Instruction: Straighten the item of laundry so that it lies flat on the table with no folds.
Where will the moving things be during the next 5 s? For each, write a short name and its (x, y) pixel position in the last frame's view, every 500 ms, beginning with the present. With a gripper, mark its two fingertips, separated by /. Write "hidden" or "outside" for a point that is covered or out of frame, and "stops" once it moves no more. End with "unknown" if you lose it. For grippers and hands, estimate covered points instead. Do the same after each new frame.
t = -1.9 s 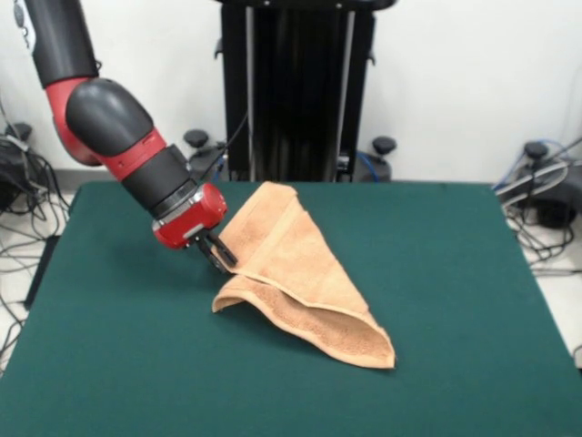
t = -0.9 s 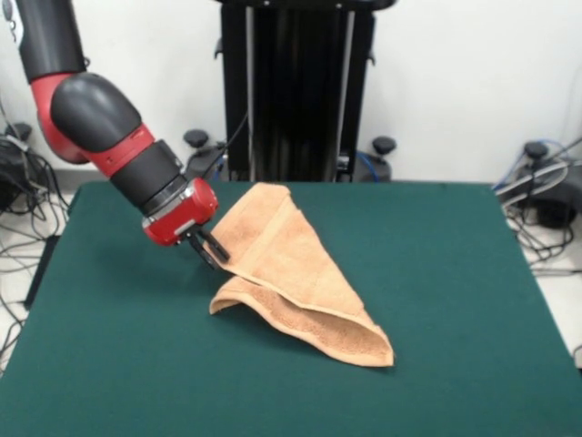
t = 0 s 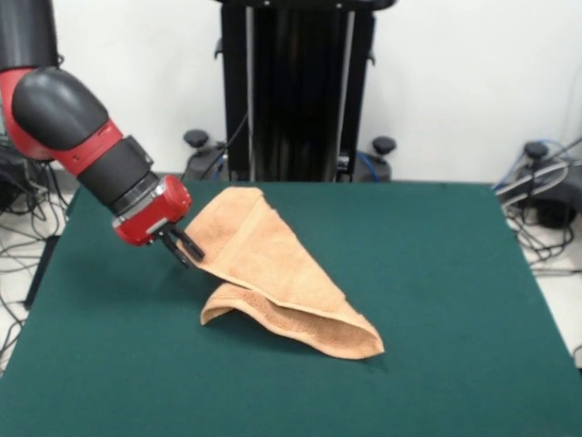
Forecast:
orange towel: (271, 274) (248, 272) (232, 271) (225, 271) (186, 274) (136, 282) (111, 286) (102, 287) (102, 287) (102, 282) (121, 272)
gripper: (204, 260)/(204, 260) (179, 262)/(179, 262) (156, 267)/(156, 267) (146, 271)/(146, 271) (113, 276)/(113, 276) (35, 275)/(35, 275) outside outside outside outside (59, 227)/(59, 227)

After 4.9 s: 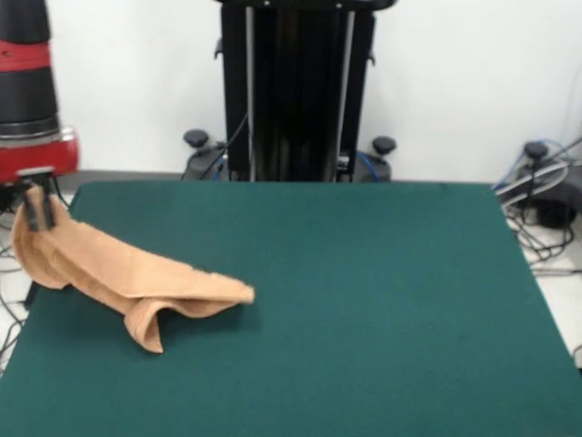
orange towel: (118, 275) (134, 259) (148, 246) (158, 236) (166, 229) (176, 228) (197, 225) (218, 219) (224, 218) (227, 218) (233, 218)
gripper: (51, 229)/(51, 229) (148, 204)/(148, 204) (203, 185)/(203, 185) (215, 160)/(215, 160) (226, 144)/(226, 144) (231, 152)/(231, 152) (270, 159)/(270, 159) (287, 144)/(287, 144) (284, 141)/(284, 141) (291, 146)/(291, 146) (319, 160)/(319, 160)

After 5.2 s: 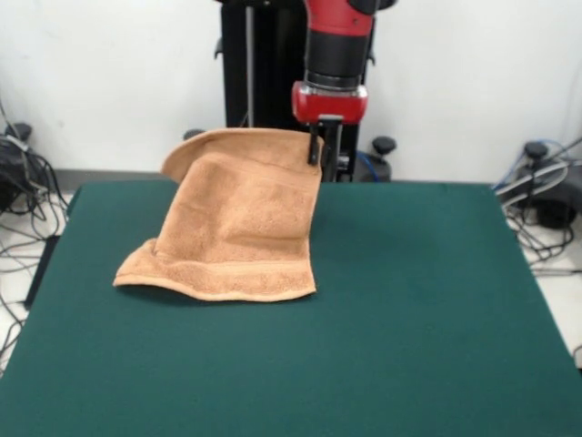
orange towel: (236, 218) (236, 218) (263, 217) (319, 216) (326, 221) (318, 228) (312, 231) (313, 231) (324, 228) (330, 226) (333, 224)
gripper: (321, 162)/(321, 162) (319, 159)/(319, 159) (343, 151)/(343, 151) (400, 138)/(400, 138) (398, 155)/(398, 155) (372, 164)/(372, 164) (359, 167)/(359, 167) (364, 167)/(364, 167) (392, 175)/(392, 175) (415, 183)/(415, 183) (429, 191)/(429, 191)

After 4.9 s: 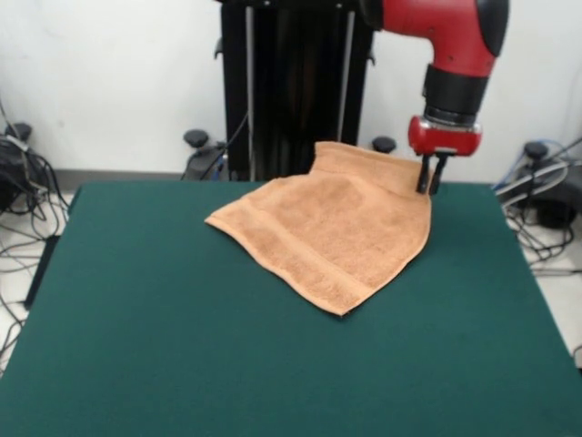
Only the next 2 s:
gripper: (428, 191)/(428, 191) (429, 192)/(429, 192) (440, 194)/(416, 192) (440, 196)/(416, 193) (452, 178)/(427, 175)

